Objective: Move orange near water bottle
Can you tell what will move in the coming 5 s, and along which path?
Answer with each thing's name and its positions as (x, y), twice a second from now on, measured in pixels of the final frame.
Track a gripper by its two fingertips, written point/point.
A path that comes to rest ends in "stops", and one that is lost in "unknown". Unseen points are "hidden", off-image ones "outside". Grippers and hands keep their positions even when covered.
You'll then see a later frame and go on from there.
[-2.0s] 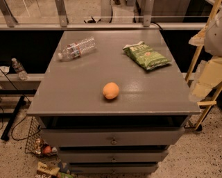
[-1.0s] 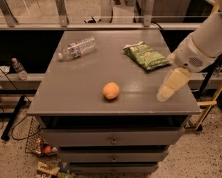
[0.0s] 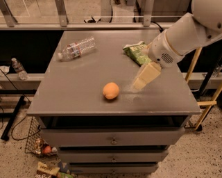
orange: (111, 91) (111, 91) (111, 91) (111, 91) (111, 91) (111, 91) (111, 91) (111, 93) (114, 91) (119, 84) (121, 78)
robot gripper: (134, 90)/(142, 51) (123, 96)/(126, 52) (116, 101)/(113, 56) (111, 107)/(106, 62) (108, 113)/(100, 69) (109, 115)/(103, 72) (110, 116)/(105, 74) (110, 108)/(107, 83) (112, 102)/(110, 84) (116, 93)/(115, 77) (118, 87)/(117, 71)

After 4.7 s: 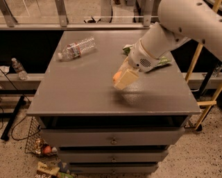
orange: (121, 79) (121, 78) (119, 67) (115, 53) (110, 44) (104, 45) (97, 46) (93, 48) (92, 49) (91, 50) (91, 51)
robot gripper: (118, 88)/(117, 72) (118, 86)/(117, 71) (116, 74)/(117, 61) (111, 59)/(115, 49) (104, 48)/(110, 41) (98, 49)/(104, 42) (92, 50)/(99, 43) (87, 51)/(94, 44) (86, 53)/(93, 45) (85, 54)/(93, 46) (85, 55)/(92, 47)

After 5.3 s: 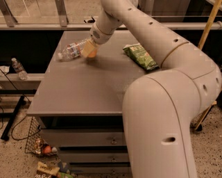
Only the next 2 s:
robot gripper: (84, 56)/(92, 48) (84, 57)/(93, 49) (78, 60)/(96, 46) (83, 60)/(101, 46) (95, 59)/(112, 45)

